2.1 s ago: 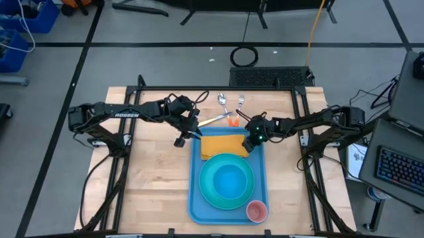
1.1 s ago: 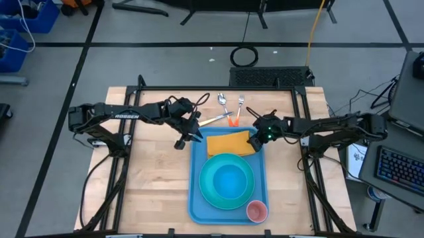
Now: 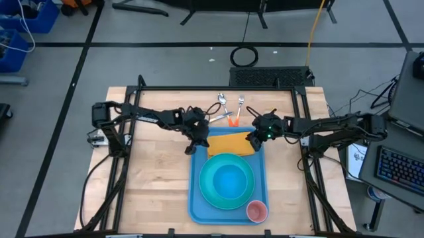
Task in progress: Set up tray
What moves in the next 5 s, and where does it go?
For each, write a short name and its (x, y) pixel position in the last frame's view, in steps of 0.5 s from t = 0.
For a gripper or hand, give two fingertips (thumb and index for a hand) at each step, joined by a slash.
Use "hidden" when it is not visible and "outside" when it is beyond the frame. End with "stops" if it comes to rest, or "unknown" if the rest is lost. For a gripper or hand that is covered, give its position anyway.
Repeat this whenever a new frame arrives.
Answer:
robot's left gripper: (209, 147)/(209, 147) (210, 149)/(210, 149) (210, 146)/(210, 146) (211, 142)/(210, 142) (211, 141)/(211, 141) (212, 139)/(212, 140) (215, 133)/(215, 134) (219, 123)/(218, 124) (219, 115)/(219, 116) (209, 107)/(209, 108) (209, 109)/(209, 110)
robot's right gripper: (245, 138)/(247, 136) (245, 138)/(246, 136) (245, 138)/(246, 136) (245, 138)/(246, 136) (245, 138)/(246, 136) (244, 137)/(245, 135) (242, 134)/(243, 132) (245, 124)/(245, 121) (245, 113)/(245, 109) (245, 102)/(245, 102) (247, 96)/(247, 96)

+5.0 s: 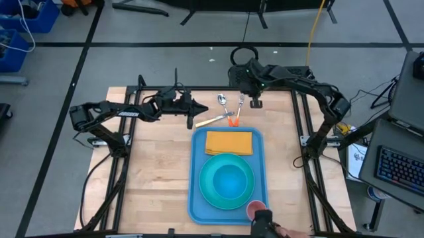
hand on the right: (277, 234)/(276, 227) (279, 233)/(278, 225) (281, 228)/(284, 216) (278, 224)/(284, 214) (279, 221)/(285, 212) (281, 220)/(286, 212) (278, 224)/(284, 214) (274, 230)/(281, 217) (271, 231)/(279, 218) (269, 231)/(277, 219) (267, 232)/(275, 219)
robot's right gripper: (247, 95)/(247, 94) (246, 100)/(246, 100) (246, 86)/(246, 86) (248, 89)/(248, 89) (253, 82)/(253, 82) (257, 86)/(257, 86) (252, 85)/(253, 85) (245, 87)/(248, 87) (245, 91)/(249, 90) stops

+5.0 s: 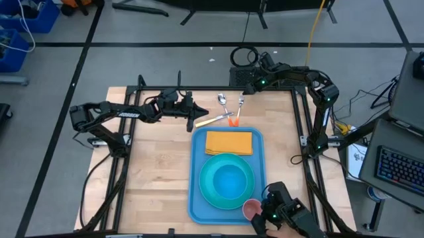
hand on the right: (267, 232)/(275, 219) (275, 232)/(282, 221) (275, 218)/(278, 206) outside outside outside outside outside outside outside outside
robot's left gripper: (209, 112)/(209, 113) (209, 112)/(209, 113) (209, 113)/(209, 114) (208, 110)/(208, 111) (210, 100)/(210, 101) (218, 96)/(219, 96) (230, 93)/(235, 96) (236, 96)/(241, 98) (232, 99)/(239, 101) (234, 104)/(240, 106) (236, 104)/(240, 105)
robot's right gripper: (242, 93)/(247, 92) (248, 93)/(252, 88) (250, 94)/(251, 87) (252, 85)/(254, 81) (249, 91)/(249, 91) (251, 114)/(251, 114) (255, 133)/(255, 133) stops

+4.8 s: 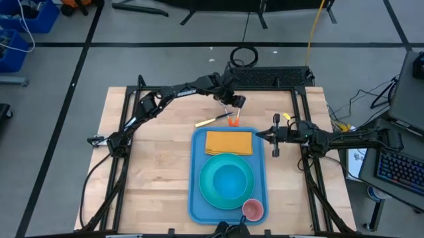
hand on the left: outside outside outside (193, 231)/(195, 222) (209, 224)/(211, 213) (214, 221)/(215, 214) outside outside outside outside outside
robot's left gripper: (235, 103)/(240, 105) (238, 107)/(242, 109) (222, 99)/(224, 102) (216, 89)/(217, 95) (226, 80)/(225, 87) (228, 82)/(228, 83) (221, 88)/(221, 88) (230, 113)/(230, 113) (229, 102)/(229, 102) (216, 113)/(216, 114) (209, 116)/(209, 117)
robot's right gripper: (256, 135)/(256, 135) (256, 136)/(256, 136) (256, 138)/(256, 138) (256, 138)/(256, 138) (256, 138)/(256, 138) (256, 140)/(256, 140) (256, 133)/(256, 133) (257, 119)/(257, 119) (253, 111)/(253, 111) (246, 101)/(246, 101) (243, 98)/(243, 98)

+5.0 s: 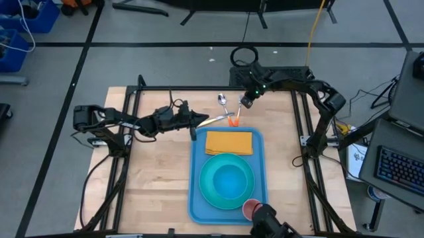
pink cup: (252, 210) (252, 210) (252, 210) (252, 210) (251, 210) (251, 210) (251, 210) (250, 210) (249, 211) (246, 212) (240, 212)
hand on the right: outside outside (281, 221)/(282, 211) (278, 216)/(277, 206) (279, 215)/(278, 204) (284, 217)/(285, 207) (287, 220)/(289, 209) (276, 222)/(282, 212) (268, 225)/(276, 215) (269, 226)/(276, 217) (267, 227)/(275, 218)
robot's right gripper: (243, 98)/(243, 98) (251, 103)/(251, 103) (256, 96)/(256, 96) (255, 91)/(255, 91) (253, 89)/(253, 89) (253, 91)/(253, 91) (252, 79)/(252, 79) (242, 79)/(242, 79) (240, 88)/(240, 88) (245, 92)/(245, 92) (243, 94)/(243, 94)

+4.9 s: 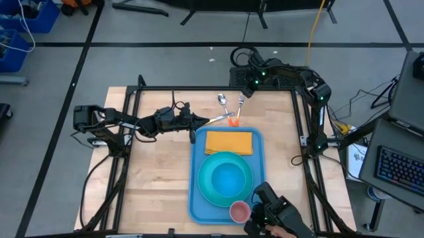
hand on the right: (266, 227)/(274, 218) (272, 227)/(278, 219) (276, 229)/(281, 220) (280, 231)/(285, 221) (283, 228)/(287, 217) (282, 226)/(286, 216) (280, 228)/(285, 217) (278, 229)/(284, 218) (276, 229)/(282, 218) (277, 232)/(283, 221) outside
robot's right gripper: (243, 94)/(243, 94) (248, 93)/(248, 93) (248, 79)/(248, 79) (258, 94)/(258, 94) (258, 101)/(258, 101) (255, 100)/(255, 100) (248, 99)/(248, 99) (244, 96)/(244, 96) (241, 94)/(241, 94) (242, 98)/(242, 98) (255, 106)/(255, 106)

